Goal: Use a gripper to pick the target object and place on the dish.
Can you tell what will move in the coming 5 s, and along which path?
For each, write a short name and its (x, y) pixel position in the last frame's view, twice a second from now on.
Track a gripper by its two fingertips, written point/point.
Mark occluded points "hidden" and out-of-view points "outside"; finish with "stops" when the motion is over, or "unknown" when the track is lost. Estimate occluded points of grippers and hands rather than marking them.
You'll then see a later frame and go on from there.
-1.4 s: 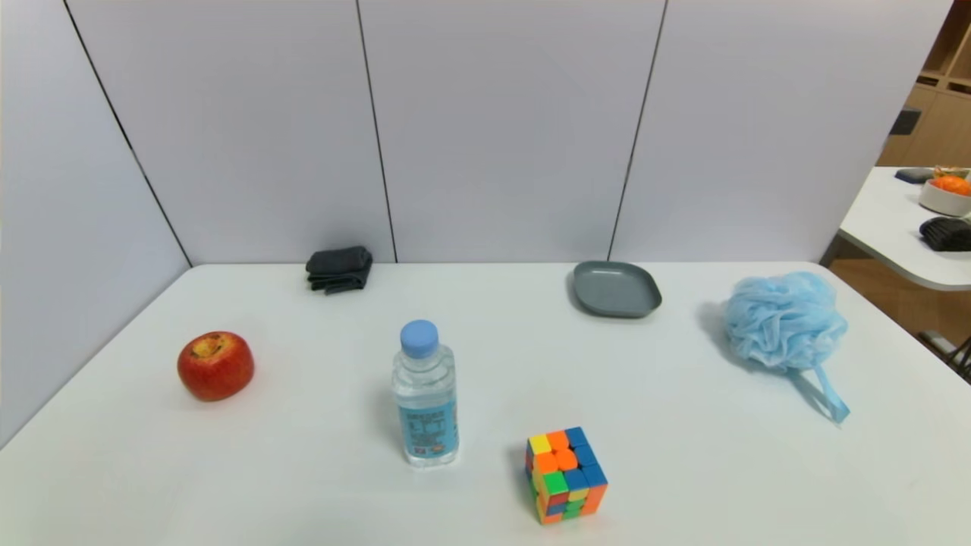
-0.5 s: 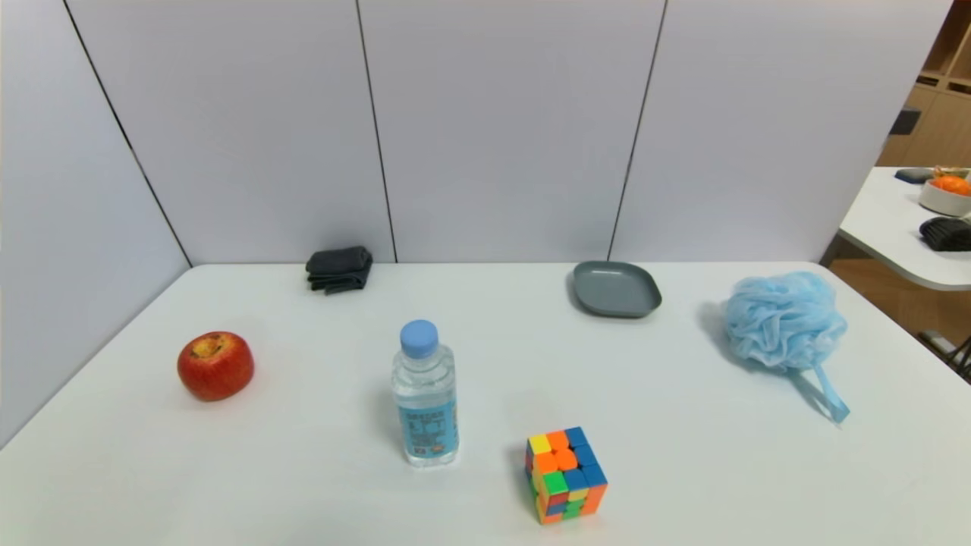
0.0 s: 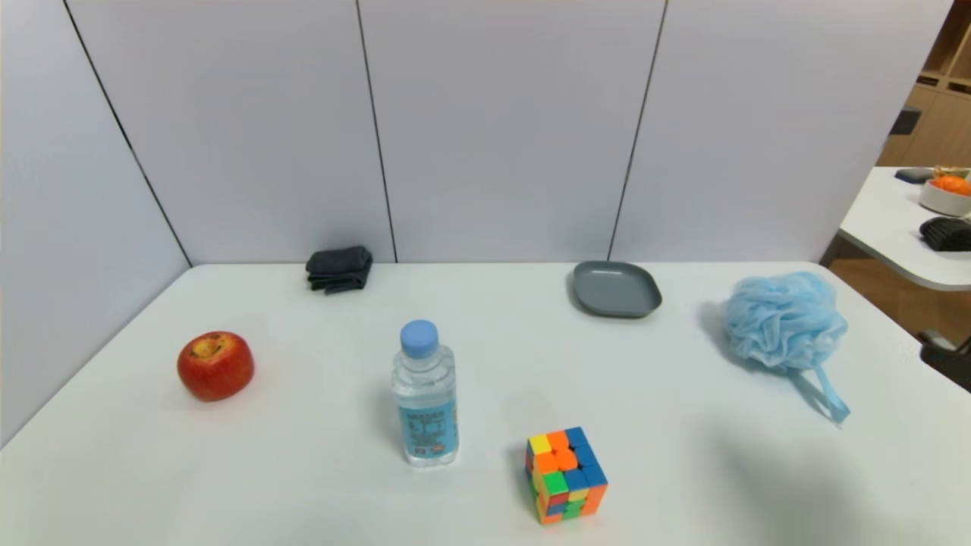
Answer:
light blue bath pouf: (786, 323) (786, 323) (786, 323) (786, 325) (787, 331) (787, 330) (774, 321) (720, 290) (664, 266) (637, 263) (629, 265)
robot's right gripper: (920, 359)/outside (783, 263)/(872, 267) (761, 290)/(844, 294) (751, 317)/(830, 320) (742, 334)/(818, 338) (762, 332)/(799, 334) (753, 328)/(783, 328) (694, 287)/(721, 284) (636, 264)/(659, 261) (615, 258)/(636, 256) (610, 263)/(630, 260)

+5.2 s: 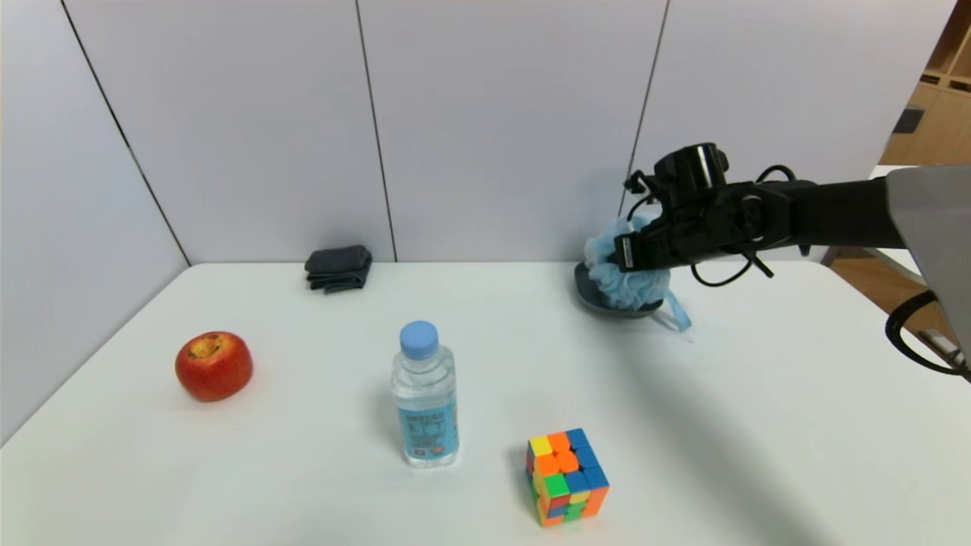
robot's right gripper: (611, 264)/(633, 261) (603, 269)/(646, 263) (600, 266)/(650, 259) (601, 261)/(655, 254) (624, 247)/(686, 240) (695, 244)/(773, 235) (889, 345)/outside (961, 517)/outside (962, 527)/outside (969, 522)/outside outside

